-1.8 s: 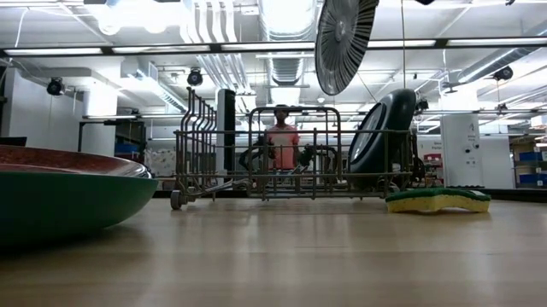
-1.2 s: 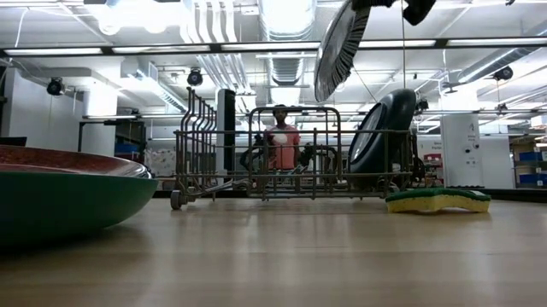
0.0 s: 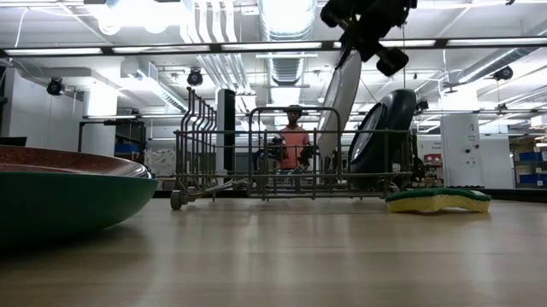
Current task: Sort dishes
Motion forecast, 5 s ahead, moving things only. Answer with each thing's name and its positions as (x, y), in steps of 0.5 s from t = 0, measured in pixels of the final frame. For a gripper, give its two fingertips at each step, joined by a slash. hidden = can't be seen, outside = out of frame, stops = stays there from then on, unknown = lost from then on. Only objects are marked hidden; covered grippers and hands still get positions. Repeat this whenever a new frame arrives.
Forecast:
white ribbed plate: (338, 109) (336, 124) (335, 133) (335, 133) (332, 133) (331, 133) (332, 133) (328, 133) stops
robot's right gripper: (339, 68)/(339, 68) (334, 94)/(334, 94) (332, 97)/(332, 96) (334, 96)/(332, 95) (333, 97)/(324, 93) (333, 97)/(321, 91) (336, 100)/(325, 96) (322, 94)/(312, 89) (345, 104)/(337, 100) (369, 87)/(369, 87) (407, 107)/(407, 107)

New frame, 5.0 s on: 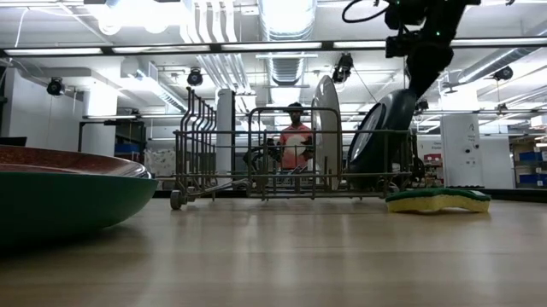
dark glossy deep plate: (381, 139) (366, 136) (373, 137) (373, 137) (371, 137) (371, 137) (371, 137) (371, 137) (364, 135) (371, 137) (381, 139)
robot's left gripper: outside outside outside outside outside (309, 19)/(318, 27) (298, 22)/(308, 30) (296, 23)/(306, 32) stops
robot's right gripper: (407, 107)/(407, 107) (378, 91)/(378, 91) (372, 83)/(372, 83) (393, 87)/(393, 87) (405, 115)/(405, 115) (409, 91)/(409, 91) (419, 100)/(419, 100) (397, 94)/(397, 94) (373, 94)/(373, 94) (364, 86)/(364, 86) (361, 75)/(361, 75)

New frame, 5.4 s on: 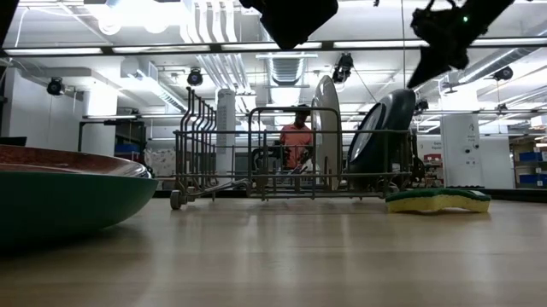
dark glossy deep plate: (381, 139) (377, 138) (372, 137) (368, 136) (366, 136) (364, 129) (362, 117) (360, 106) (359, 115) (358, 119) (357, 121)
robot's right gripper: (408, 88)/(408, 88) (373, 84)/(373, 84) (392, 75)/(392, 75) (397, 89)/(394, 86) (379, 104)/(373, 99) (368, 98)/(367, 98) (355, 77)/(355, 77) (352, 74)/(352, 74) (349, 91)/(349, 91) (352, 102)/(349, 98) (354, 103)/(349, 95)

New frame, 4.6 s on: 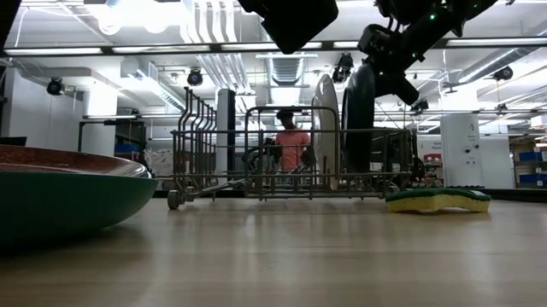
dark glossy deep plate: (358, 119) (357, 122) (358, 124) (358, 124) (358, 118) (361, 106) (362, 106) (359, 127) (357, 136) stops
robot's left gripper: (294, 31)/(302, 40) (294, 31)/(302, 40) (294, 31)/(302, 40) (294, 31)/(302, 40) (294, 31)/(302, 40) (293, 31)/(302, 40) (293, 31)/(302, 40) (293, 32)/(301, 40) (293, 31)/(301, 40) (293, 32)/(301, 41) outside
robot's right gripper: (352, 102)/(350, 98) (355, 104)/(350, 95) (361, 106)/(355, 93) (357, 106)/(351, 93) (356, 95)/(354, 90) (357, 69)/(356, 69) (349, 75)/(349, 75) (346, 99)/(346, 98) (351, 108)/(347, 100) (374, 112)/(369, 98) (375, 50)/(380, 51)

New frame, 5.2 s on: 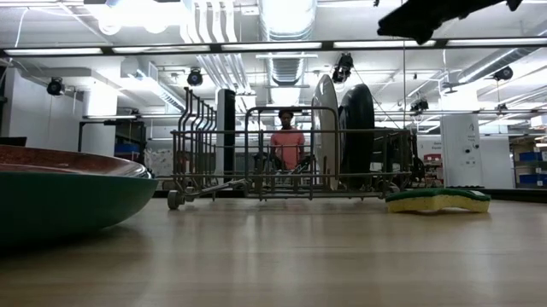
red floral plate: (21, 172) (21, 172) (21, 172) (21, 172) (21, 172) (21, 172) (27, 171) (39, 168) (38, 166) (33, 163) (30, 160)
pale blue plate: (51, 182) (51, 182) (51, 182) (51, 182) (51, 182) (51, 182) (57, 181) (70, 177) (76, 175) stops
robot's left gripper: outside outside (85, 89)/(84, 96) (4, 106)/outside outside outside outside outside outside outside outside
robot's right gripper: (378, 26)/(377, 34) (381, 27)/(379, 34) (392, 46)/(389, 55) outside outside outside (173, 2)/(174, 17) (138, 42)/(145, 59) (155, 51)/(164, 71) (165, 73)/(176, 89) (189, 106)/(200, 116)

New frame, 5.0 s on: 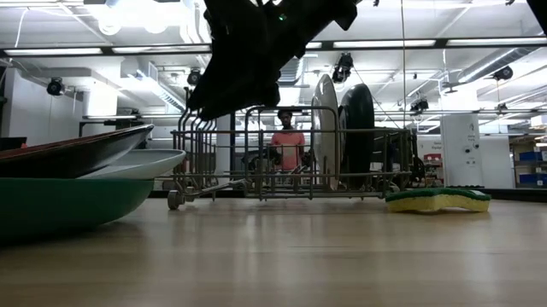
red floral plate: (30, 159) (26, 153) (24, 146) (27, 145) (19, 141) (26, 159) (28, 148) (35, 140) (47, 120) (68, 104) (83, 101)
pale blue plate: (77, 174) (82, 174) (85, 174) (90, 171) (84, 177) (86, 179) (79, 172) (82, 172) (85, 173) (84, 180) (84, 182)
large green plate: (17, 208) (17, 208) (17, 208) (17, 208) (19, 208) (30, 207) (36, 207) (41, 207) stops
robot's right gripper: (190, 107)/(201, 117) (169, 85)/(182, 99) (153, 60)/(174, 90) (133, 96)/(163, 131) (54, 116)/(87, 153) (106, 159)/(116, 168) (105, 144)/(111, 149) (109, 135)/(114, 140) (124, 111)/(125, 112) (144, 87)/(145, 88) (177, 71)/(178, 73)

